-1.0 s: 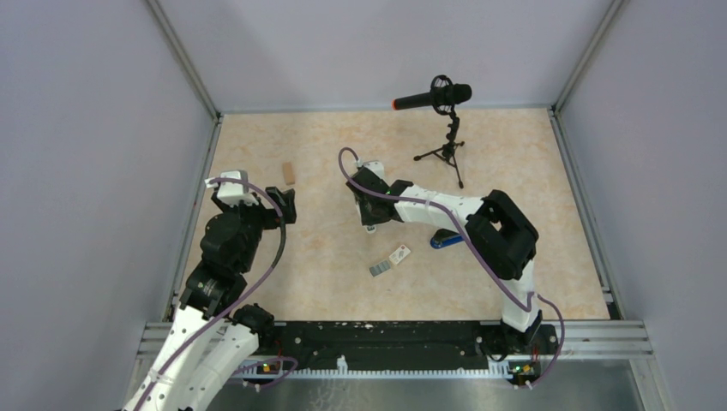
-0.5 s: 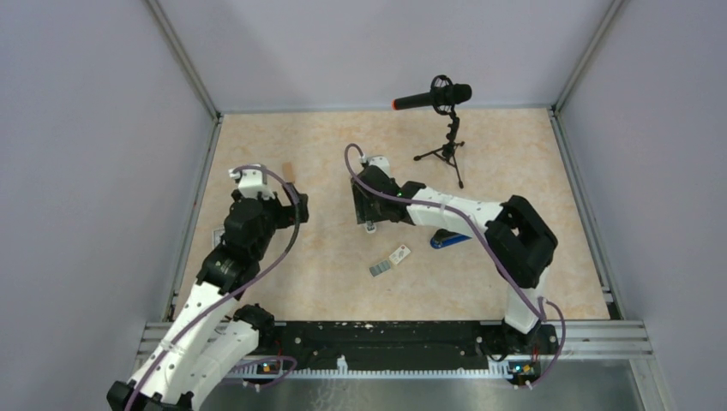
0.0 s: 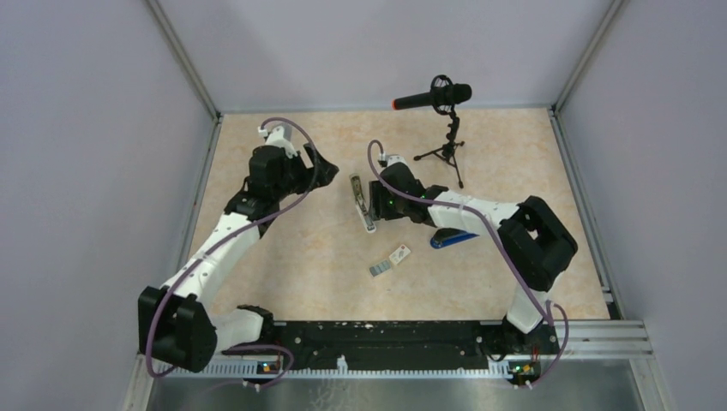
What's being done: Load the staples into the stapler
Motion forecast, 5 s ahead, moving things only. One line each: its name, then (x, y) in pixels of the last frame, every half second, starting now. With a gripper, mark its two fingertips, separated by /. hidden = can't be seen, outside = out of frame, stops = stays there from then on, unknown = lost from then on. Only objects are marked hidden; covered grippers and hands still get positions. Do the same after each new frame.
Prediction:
grey and white stapler: (363, 204) (363, 204) (363, 204) (363, 204) (364, 205) (365, 205) (365, 206) (366, 206) (367, 211) (369, 217) (374, 220)
robot's left gripper: (313, 175)/(336, 168) (327, 172)/(346, 164) (343, 177)/(357, 171) (349, 176)/(362, 171) (352, 180)/(363, 176) (352, 187)/(363, 182) (352, 175)/(363, 176) (359, 175)/(365, 179) (363, 186)/(367, 189) (363, 192)/(369, 197) (367, 197)/(373, 202)

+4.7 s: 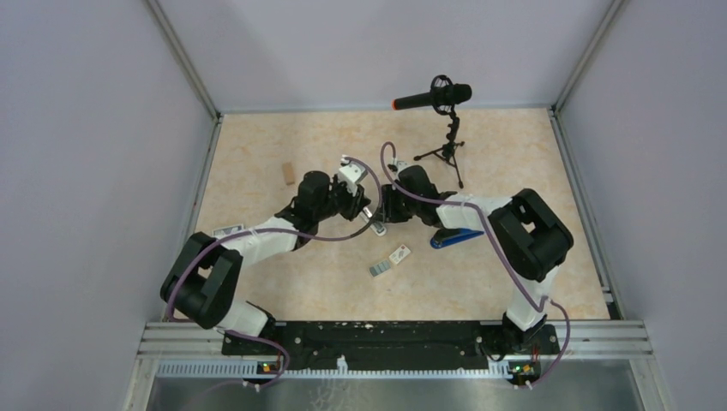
robot's left gripper: (364, 195)/(370, 200) (369, 198)/(375, 203) (372, 203)/(383, 214) (374, 208)/(392, 225) (355, 202)/(373, 205) (361, 223)/(376, 222) (365, 229)/(376, 227) (366, 229)/(376, 228) (365, 231)/(377, 229) (349, 178)/(372, 176) (325, 146)/(355, 158)
robot's right gripper: (374, 217)/(381, 217) (381, 208)/(389, 208) (407, 195)/(416, 196) (410, 203)/(420, 204) (387, 217)/(398, 217) (383, 226)/(390, 226) (383, 229)/(388, 229) (380, 225)/(384, 226) (382, 225)/(386, 225) (384, 184)/(404, 184) (431, 184)/(461, 180)

